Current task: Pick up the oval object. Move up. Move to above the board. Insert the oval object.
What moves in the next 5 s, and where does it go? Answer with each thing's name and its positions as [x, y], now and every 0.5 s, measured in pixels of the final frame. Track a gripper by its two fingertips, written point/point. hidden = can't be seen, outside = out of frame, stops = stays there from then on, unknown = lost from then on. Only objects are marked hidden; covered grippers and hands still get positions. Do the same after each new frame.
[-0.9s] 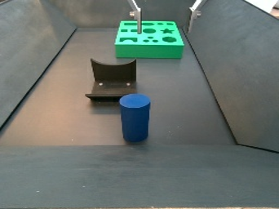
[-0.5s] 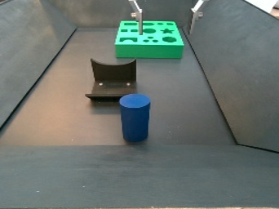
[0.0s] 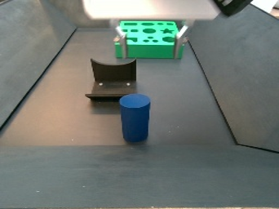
blue oval peg: [135, 117] [135, 117] [135, 119] [135, 119] [136, 119] [136, 119] [136, 118] [135, 101] [139, 67] [141, 31] [145, 5]
gripper: [129, 56]/[171, 56] [109, 72]/[153, 73] [102, 96]/[146, 97] [112, 109]/[154, 110] [123, 120]/[149, 123] [127, 120]/[145, 121] [126, 119]/[145, 121] [125, 102]/[145, 104] [128, 70]/[149, 72] [130, 34]/[151, 33] outside

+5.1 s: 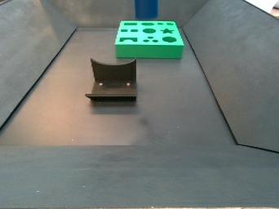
blue oval peg: [146, 0] hidden hidden hidden hidden hidden [146, 0] [147, 0] [148, 4] [149, 9] [148, 12]
gripper: outside outside outside outside outside outside outside outside [143, 1]/[153, 1] [144, 9]/[154, 9] [143, 9]/[153, 10]

